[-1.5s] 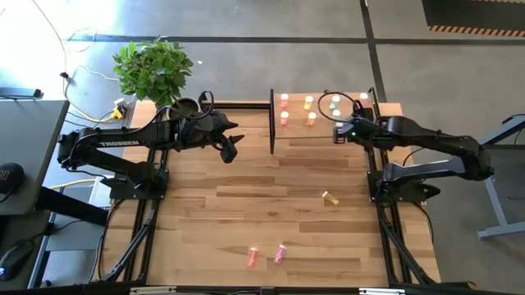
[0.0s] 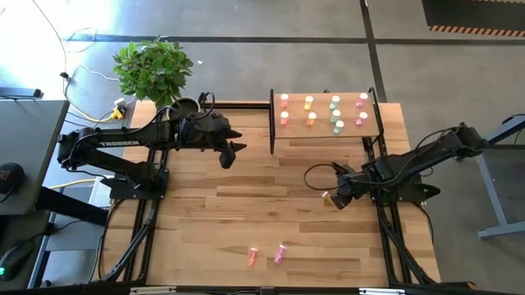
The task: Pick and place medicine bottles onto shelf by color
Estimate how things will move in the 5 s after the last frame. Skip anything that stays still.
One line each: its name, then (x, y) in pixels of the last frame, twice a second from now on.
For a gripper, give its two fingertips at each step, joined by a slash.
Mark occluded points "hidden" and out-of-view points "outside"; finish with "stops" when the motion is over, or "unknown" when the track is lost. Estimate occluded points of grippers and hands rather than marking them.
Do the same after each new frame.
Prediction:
yellow medicine bottle with white cap: (331, 198) (331, 198) (330, 198) (330, 198) (300, 189) (249, 170) (235, 166) (230, 165) (229, 163) hidden hidden
robot's left gripper: (242, 135)/(246, 145) (242, 136)/(246, 144) (242, 136)/(246, 144) (242, 136)/(246, 144) (242, 136)/(246, 144) (240, 137)/(245, 145) (226, 147)/(232, 154) (220, 158)/(226, 167) (219, 159)/(225, 167) (218, 159)/(224, 167) (225, 155)/(231, 163)

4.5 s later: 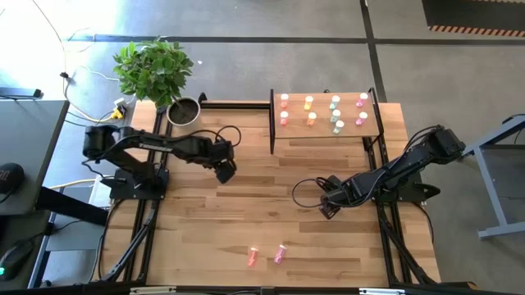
yellow medicine bottle with white cap: hidden hidden hidden hidden hidden (235, 204) (242, 201) (254, 197) (267, 193) (271, 193) (270, 196)
robot's left gripper: (218, 159)/(224, 167) (225, 155)/(231, 163) (225, 158)/(230, 165) (228, 163)/(230, 166) (237, 175)/(240, 177) (237, 203)/(240, 203) (257, 203)/(260, 201) (268, 190)/(271, 187) (277, 182)/(279, 179) (275, 193)/(277, 190) (273, 195)/(275, 191)
robot's right gripper: (329, 203)/(334, 199) (328, 203)/(334, 198) (327, 202)/(333, 197) (326, 202)/(332, 197) (311, 207)/(316, 202) (289, 214)/(290, 209) (285, 214)/(283, 205) (290, 201)/(286, 193) (286, 196)/(283, 187) (278, 205)/(274, 196) (274, 209)/(270, 198)

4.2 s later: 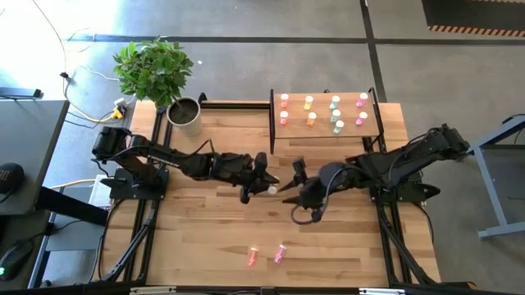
yellow medicine bottle with white cap: (272, 191) (271, 194) (270, 197) (269, 199) (270, 198) (271, 197) (271, 196) (274, 192) (276, 186) (280, 171) (287, 153)
robot's left gripper: (277, 186)/(279, 183) (274, 193)/(277, 190) (273, 195)/(275, 191) (273, 197)/(276, 194) (275, 195)/(278, 192) (275, 194)/(278, 191) (275, 192)/(278, 189) (274, 185)/(280, 180) (274, 161)/(280, 159) (275, 142)/(280, 146) (276, 142)/(279, 149)
robot's right gripper: (282, 200)/(279, 191) (276, 208)/(272, 199) (273, 208)/(268, 197) (270, 203)/(266, 193) (270, 201)/(266, 192) (269, 198)/(267, 192) (270, 196)/(268, 191) (274, 194)/(272, 189) (274, 188)/(274, 181) (275, 171)/(278, 165) (279, 152)/(284, 147)

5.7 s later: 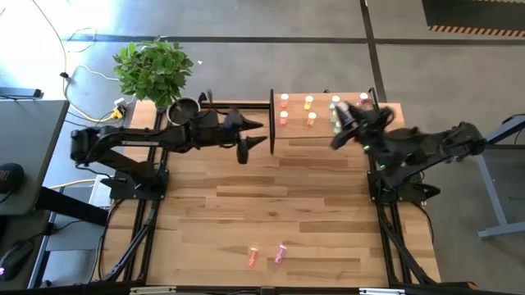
yellow medicine bottle with white cap: (340, 111) (349, 122) (332, 125) (336, 119) (340, 119) (334, 126) (328, 134) (322, 128) (314, 127) stops
robot's left gripper: (264, 127)/(267, 138) (250, 124)/(254, 136) stops
robot's right gripper: (336, 107)/(342, 103) (348, 116)/(353, 115) (334, 122)/(338, 120) (329, 116)/(329, 110) (360, 113)/(360, 105) (346, 125)/(347, 119) (329, 131)/(332, 127) (318, 126)/(323, 122) (310, 122)/(315, 120) stops

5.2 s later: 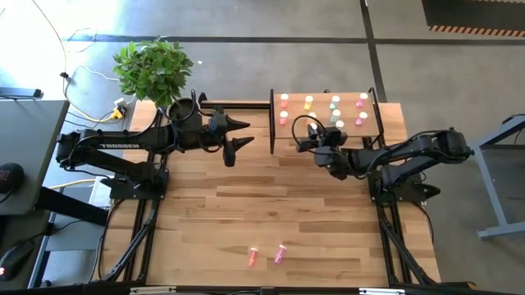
robot's left gripper: (251, 125)/(254, 137) (250, 126)/(254, 138) (250, 126)/(254, 138) (250, 126)/(254, 138) (250, 126)/(254, 138) (250, 126)/(254, 138) (250, 126)/(254, 138) (248, 130)/(252, 142) (239, 154)/(242, 166) (228, 187)/(231, 197) (223, 215)/(228, 223)
robot's right gripper: (309, 125)/(314, 124) (310, 121)/(315, 121) (309, 121)/(315, 121) (308, 120)/(314, 119) (309, 122)/(314, 121) (307, 123)/(315, 122) (308, 121)/(317, 120) (301, 122)/(309, 120) (296, 132)/(304, 127) (298, 137)/(306, 132) (297, 140)/(304, 134)

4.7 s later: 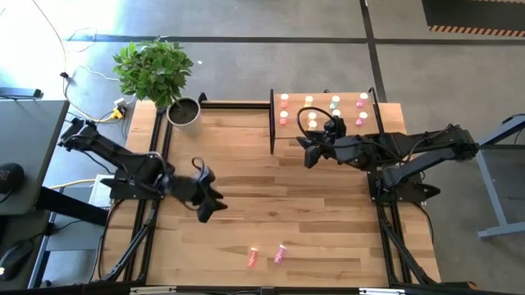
red medicine bottle with white cap: (253, 257) (253, 257) (253, 257) (253, 257) (253, 257) (253, 257) (253, 257) (253, 257) (252, 256) (251, 255) (255, 245)
robot's left gripper: (224, 198)/(228, 207) (231, 229)/(235, 237) (245, 243)/(247, 250) (251, 229)/(253, 238) (243, 224)/(251, 233) (242, 238)/(251, 246) (245, 251)/(254, 258) (247, 255)/(256, 262) (240, 253)/(248, 260) (241, 254)/(244, 257) (250, 244)/(253, 249)
robot's right gripper: (298, 137)/(305, 132) (297, 145)/(303, 139) (299, 152)/(306, 146) (301, 150)/(308, 143) (306, 151)/(312, 143) (308, 150)/(315, 142) (310, 145)/(317, 138) (310, 144)/(318, 137) (310, 144)/(318, 137) (310, 144)/(318, 137) (306, 157)/(312, 148)

